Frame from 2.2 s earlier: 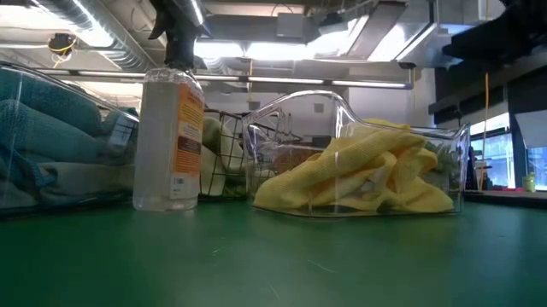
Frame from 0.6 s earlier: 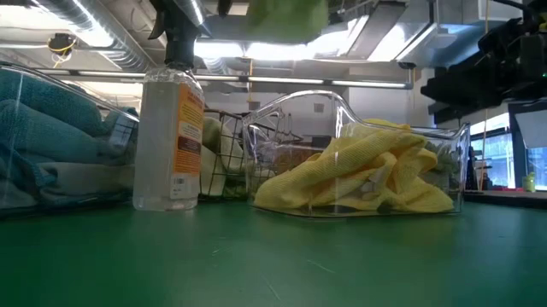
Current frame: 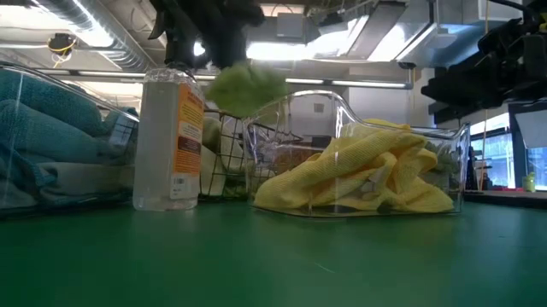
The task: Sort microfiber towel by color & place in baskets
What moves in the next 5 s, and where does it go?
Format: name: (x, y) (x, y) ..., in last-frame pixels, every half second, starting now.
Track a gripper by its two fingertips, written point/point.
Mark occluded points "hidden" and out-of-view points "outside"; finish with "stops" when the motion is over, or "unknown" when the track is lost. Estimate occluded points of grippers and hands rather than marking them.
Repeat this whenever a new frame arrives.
light green microfiber towel: (245, 89) (250, 131) (248, 138) (246, 146) stops
robot's left gripper: (253, 79)/(253, 79) (251, 129)/(251, 129) (243, 154)/(243, 153) (241, 152)/(249, 151) (238, 126)/(246, 123) (257, 64)/(263, 57) outside outside outside outside (131, 12)/outside

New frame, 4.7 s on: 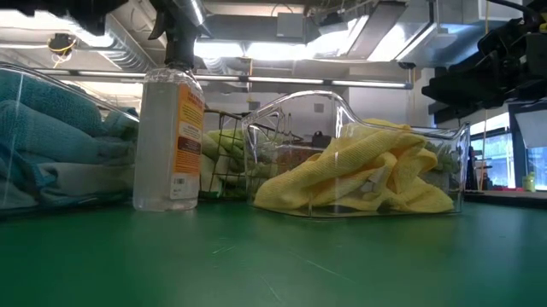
robot's left gripper: outside (134, 10)/outside (148, 46)/(141, 38) (151, 68)/(142, 62) (148, 90)/(138, 85) (149, 94)/(141, 89) (149, 94)/(141, 89) (144, 85)/(133, 78) (142, 72)/(131, 65) stops

